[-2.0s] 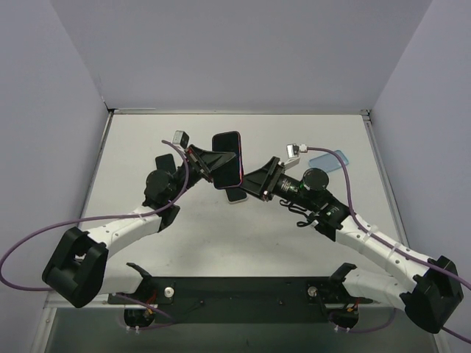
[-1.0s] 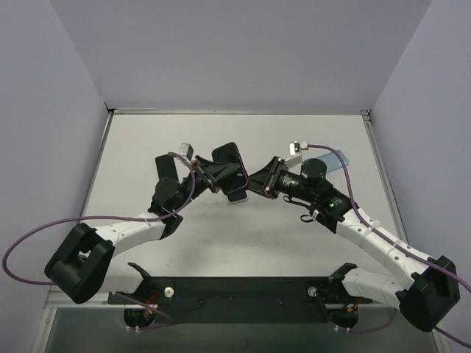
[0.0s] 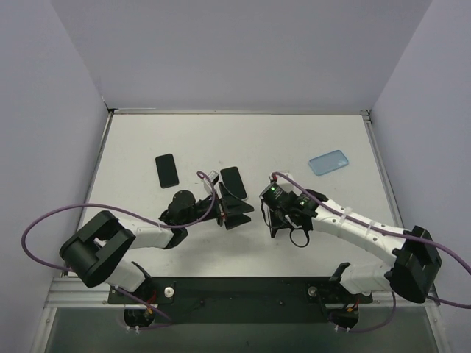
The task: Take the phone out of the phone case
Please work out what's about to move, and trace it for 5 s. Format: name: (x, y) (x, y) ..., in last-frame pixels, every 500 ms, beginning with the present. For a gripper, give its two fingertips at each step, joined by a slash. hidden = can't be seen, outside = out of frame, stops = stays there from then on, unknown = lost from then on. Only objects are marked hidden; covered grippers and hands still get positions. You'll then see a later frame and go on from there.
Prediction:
purple phone: (271, 219) hidden (250, 220) (250, 220) (250, 220) (250, 220) (249, 220) (229, 216) (223, 211) stops
black phone case: (273, 219) (272, 224) (269, 217) (284, 209) (331, 198) (342, 197) stops
robot's left gripper: (250, 218)/(253, 207) (239, 223)/(246, 213) (239, 225)/(247, 215) (237, 227)/(247, 218) (246, 218)/(265, 215) (263, 221)/(284, 221) (267, 221)/(287, 221) (235, 227)/(255, 225) (196, 209)/(215, 200) (175, 197)/(193, 185) (170, 205)/(187, 193)
robot's right gripper: (276, 222)/(279, 222) (274, 230)/(277, 229) (269, 226)/(273, 226) (274, 222)/(276, 222) (326, 194)/(327, 196) (339, 185)/(345, 206) (339, 193)/(346, 214) (327, 193)/(337, 212) (257, 190)/(276, 195) (230, 193)/(255, 192) (227, 195)/(242, 192)

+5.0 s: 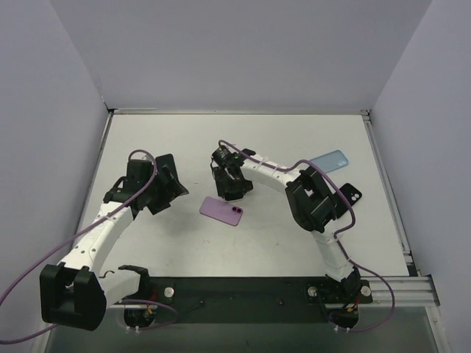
purple phone: (222, 211) (222, 211) (221, 211) (218, 210) hidden (184, 194) stops
blue phone: (231, 184) (264, 186) (292, 199) (291, 200) (284, 202) (271, 209) (262, 213) (256, 215) (251, 213) (248, 201) (247, 192)
translucent beige phone case: (231, 185) (264, 187) (292, 199) (291, 200) (284, 203) (271, 210) (262, 214) (256, 215) (251, 213) (248, 201) (247, 192)
robot's left gripper: (169, 205)/(187, 192) (208, 217)/(226, 210) (246, 226)/(265, 224) (233, 217)/(254, 215) (198, 209)/(219, 203) (222, 220)/(237, 207) (248, 216)/(255, 201) (255, 211)/(260, 202) (253, 210)/(254, 208) (251, 184)/(251, 182) (250, 181)/(250, 179)
robot's right gripper: (226, 195)/(243, 192) (255, 198)/(272, 199) (284, 209)/(302, 213) (283, 209)/(301, 214) (271, 216)/(289, 218) (261, 222)/(279, 222) (254, 224)/(271, 223) (248, 227)/(266, 225) (250, 210)/(272, 214) (262, 190)/(268, 195) (261, 189)/(263, 193)

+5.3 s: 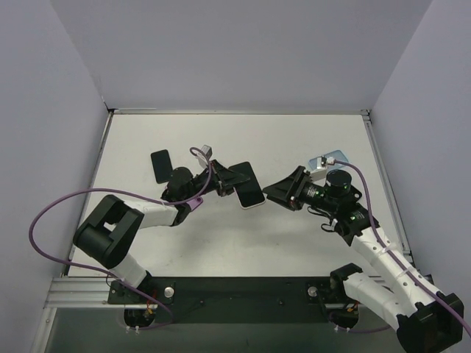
blue phone: (247, 185) (245, 181) (243, 179) (239, 170) (233, 158) (226, 139) (219, 122) (215, 117) (213, 115) (215, 118) (219, 126)
translucent beige phone case: (247, 185) (245, 181) (243, 179) (239, 170) (233, 158) (226, 139) (219, 122) (215, 117) (213, 115) (215, 118) (219, 126)
robot's left gripper: (249, 179)/(249, 177) (248, 175)/(248, 173) (246, 172)/(246, 170) (241, 160)/(240, 158) (235, 151)/(234, 150) (229, 134)/(227, 132) (220, 114)/(218, 113) (215, 106)/(214, 105) (214, 106)/(212, 105) (218, 109)/(216, 108) (222, 115)/(221, 114)
robot's right gripper: (264, 190)/(267, 195) (262, 194)/(264, 198) (258, 191)/(258, 192) (255, 177)/(255, 178) (252, 164)/(250, 167) (248, 147)/(246, 150) (243, 126)/(240, 129) (240, 119)/(236, 122) (238, 121)/(234, 124) (238, 126)/(238, 129) (233, 134)/(233, 136)

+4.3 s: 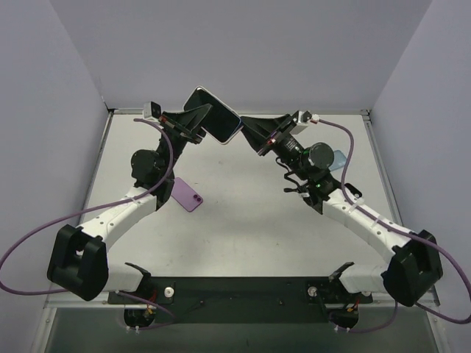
blue phone: (213, 115) (217, 123) (225, 137) (250, 175) (275, 196) hidden (249, 220) stops
translucent beige phone case: (213, 115) (217, 123) (225, 137) (250, 175) (276, 197) hidden hidden hidden hidden hidden hidden
robot's left gripper: (214, 106)/(212, 105) (222, 114)/(220, 112) (224, 129)/(222, 126) (244, 182)/(238, 167) (238, 199)/(238, 186) (236, 212)/(242, 198) (236, 225)/(243, 213) (239, 229)/(247, 223) (241, 227)/(249, 223) (245, 225)/(251, 224) (246, 223)/(251, 222)
robot's right gripper: (237, 121)/(235, 123) (235, 133)/(236, 134) (236, 145)/(236, 147) (263, 180)/(265, 181) (280, 201)/(283, 202) (262, 220)/(265, 219) (251, 227)/(254, 226) stops

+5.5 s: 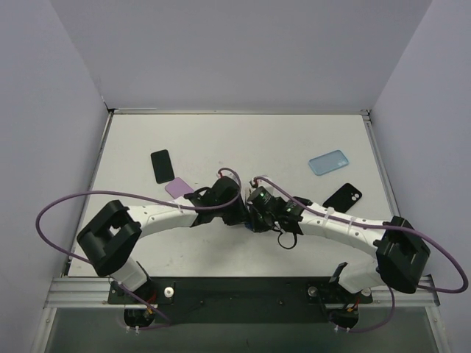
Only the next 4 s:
blue phone: (249, 213) (242, 203) (240, 201) (239, 205) (232, 196) (217, 179) (211, 170) (209, 167) (208, 165)
translucent beige phone case: (249, 207) (253, 192) (276, 180) (304, 174) (304, 177) (305, 183) stops
robot's left gripper: (249, 220)/(250, 220) (242, 211)/(242, 210) (240, 211)/(240, 210) (237, 217)/(238, 216) (239, 214)/(240, 213) (219, 191)/(219, 190) (207, 175)/(211, 171) (191, 179)/(207, 170) (180, 205)/(199, 201)
robot's right gripper: (254, 225)/(257, 224) (248, 212)/(251, 211) (267, 192)/(270, 192) (309, 179)/(311, 181) (309, 186)/(325, 205) (317, 184)/(334, 204) (311, 199)/(327, 217) (311, 204)/(330, 222) (312, 208)/(334, 224)

